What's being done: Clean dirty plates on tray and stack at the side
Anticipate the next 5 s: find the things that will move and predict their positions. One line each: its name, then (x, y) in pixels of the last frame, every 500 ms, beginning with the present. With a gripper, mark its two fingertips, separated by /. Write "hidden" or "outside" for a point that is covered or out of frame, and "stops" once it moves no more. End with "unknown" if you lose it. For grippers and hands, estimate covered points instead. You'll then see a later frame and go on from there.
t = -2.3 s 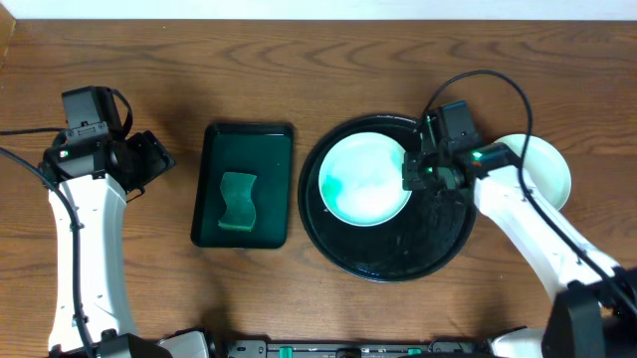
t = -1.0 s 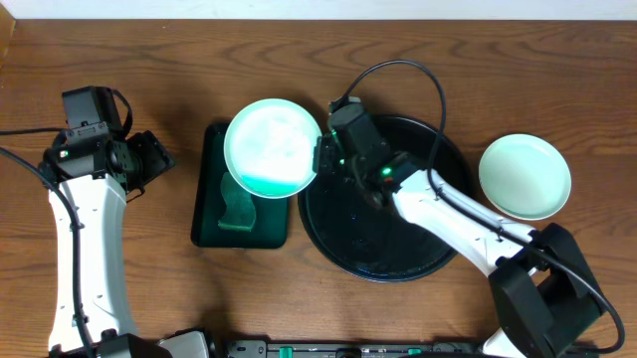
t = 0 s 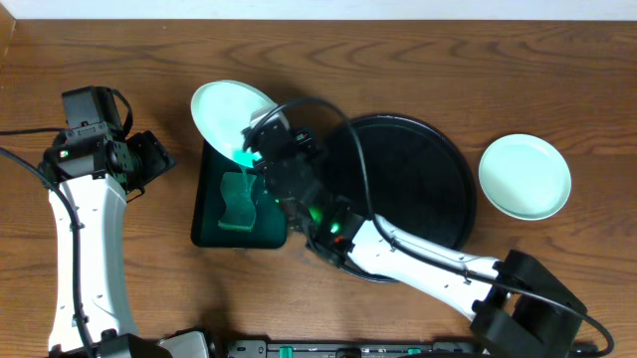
pale green plate: (239, 124) (236, 114) (238, 115) (239, 115) (242, 115) (255, 108) (269, 100) (304, 119) (367, 130) (472, 129) (502, 143)
robot's right gripper: (278, 110)/(278, 110) (261, 108)/(261, 108) (257, 110)/(257, 110) (259, 110)/(259, 110) (261, 110)/(261, 110) (264, 110)/(264, 110) (310, 100)/(310, 100) (341, 114)/(341, 114) (384, 116)/(384, 116) (525, 131)/(525, 131) (598, 188)/(598, 188)

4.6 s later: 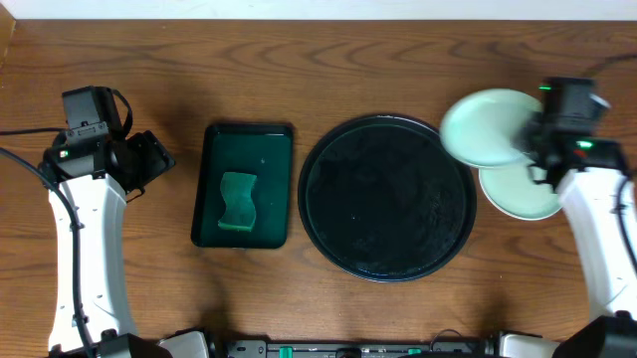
pale green plate: (493, 128) (505, 147) (517, 165) (525, 176) stops
robot's right gripper: (554, 145)/(554, 145) (592, 190)/(592, 190) (556, 180)/(573, 198) (469, 164)/(492, 173) (353, 173)/(372, 171) (298, 136)/(313, 134) (270, 152)/(294, 148) (283, 160)/(294, 159) (285, 170)/(297, 169) (285, 181)/(296, 181) (288, 184)/(294, 185)

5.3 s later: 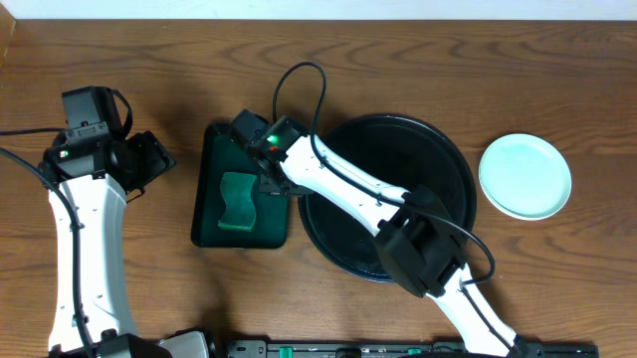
robot's right gripper: (289, 187)/(295, 187) (292, 189)/(292, 189) (295, 191)/(295, 191) (300, 187)/(300, 187) (299, 185)/(302, 184) (282, 176)/(309, 167) (333, 136)/(361, 128) (419, 110)/(460, 110) (469, 106)/(521, 109) (483, 107)/(536, 111) (483, 99)/(535, 104)

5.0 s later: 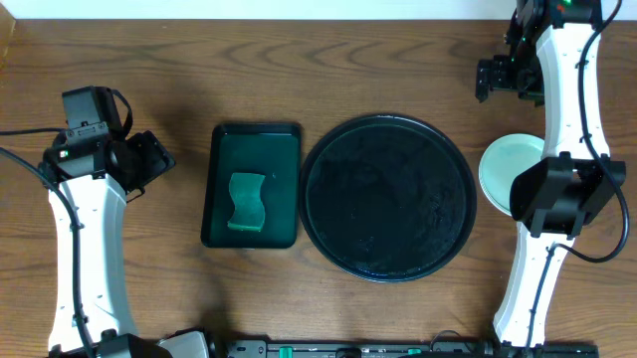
robot's right gripper: (483, 99)/(535, 104) (483, 99)/(535, 103) (492, 79)/(550, 83) (553, 75)/outside (633, 149)/outside (572, 205)/outside (522, 200)/(591, 206) (492, 191)/(559, 187) (475, 193)/(537, 189) (463, 205)/(520, 200) (464, 205)/(521, 200)

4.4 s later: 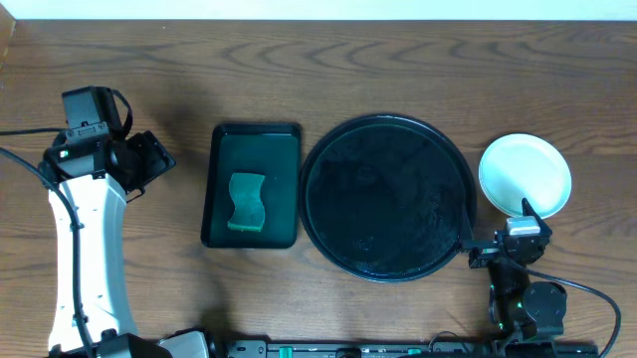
robot's left gripper: (120, 183)/(157, 158) (120, 183)/(157, 158) (120, 182)/(157, 158) (120, 183)/(157, 158) (120, 182)/(157, 158) (89, 184)/(133, 155) (58, 254)/(110, 222) (74, 302)/(126, 277) (102, 272)/(149, 252) (81, 209)/(130, 205) (115, 195)/(158, 189)

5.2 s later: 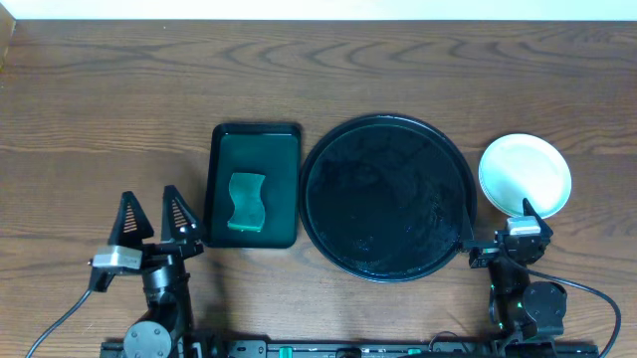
robot's left gripper: (129, 194)/(168, 187) (163, 206)/(196, 194) (166, 209)/(204, 199) stops

